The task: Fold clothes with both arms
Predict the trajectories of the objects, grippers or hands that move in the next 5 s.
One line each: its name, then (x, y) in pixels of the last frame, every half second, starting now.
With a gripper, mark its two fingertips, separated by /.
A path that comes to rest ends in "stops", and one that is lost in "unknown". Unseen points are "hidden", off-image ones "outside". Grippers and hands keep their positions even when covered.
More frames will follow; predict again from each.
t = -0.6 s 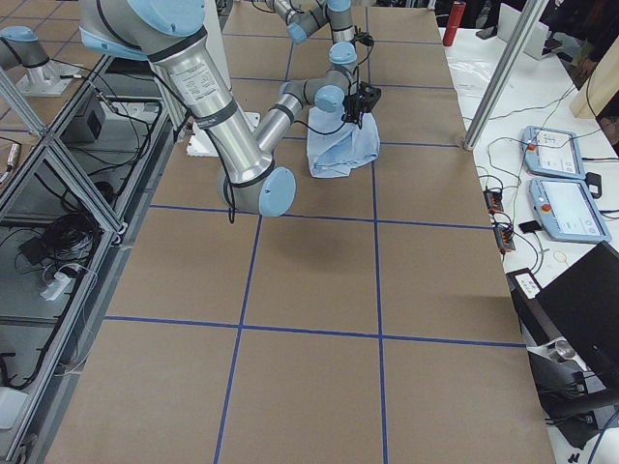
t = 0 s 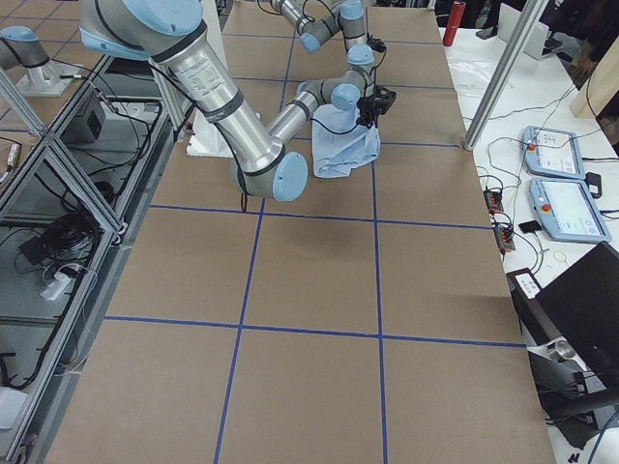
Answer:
robot's left gripper: (363, 95)/(364, 95) (367, 99)/(367, 99) (367, 99)/(369, 100) (368, 88)/(377, 94) (374, 64)/(380, 71) (384, 24)/(383, 35) outside/(371, 5) outside outside/(356, 1) outside/(353, 2) outside/(352, 3)
robot's right gripper: (370, 128)/(370, 128) (374, 133)/(374, 133) (377, 132)/(375, 134) (391, 130)/(381, 145) (404, 160)/(399, 180) (405, 216)/(409, 240) (382, 267)/(389, 298) (355, 294)/(359, 327) (342, 308)/(341, 342) (341, 305)/(338, 340) (339, 291)/(334, 325)

